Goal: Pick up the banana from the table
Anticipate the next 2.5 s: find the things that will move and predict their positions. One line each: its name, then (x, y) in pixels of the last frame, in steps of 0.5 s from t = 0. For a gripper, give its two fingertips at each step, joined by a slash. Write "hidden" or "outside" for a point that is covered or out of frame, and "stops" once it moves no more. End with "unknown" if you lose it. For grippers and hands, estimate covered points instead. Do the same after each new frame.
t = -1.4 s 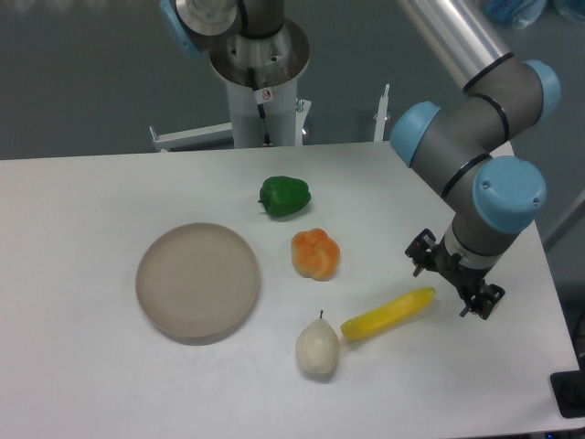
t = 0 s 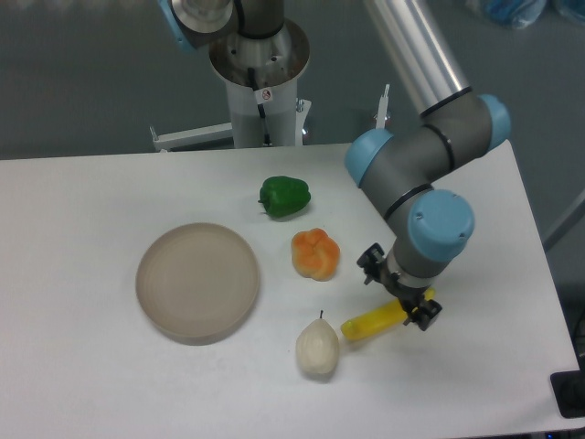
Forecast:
yellow banana: (388, 315) (388, 315) (388, 315) (378, 308) (390, 301) (441, 286)
robot gripper: (367, 283)/(407, 324) (360, 292)/(396, 329) (354, 302)/(385, 334) (356, 316)/(374, 333) (369, 311)/(388, 327) (420, 294)/(441, 312)

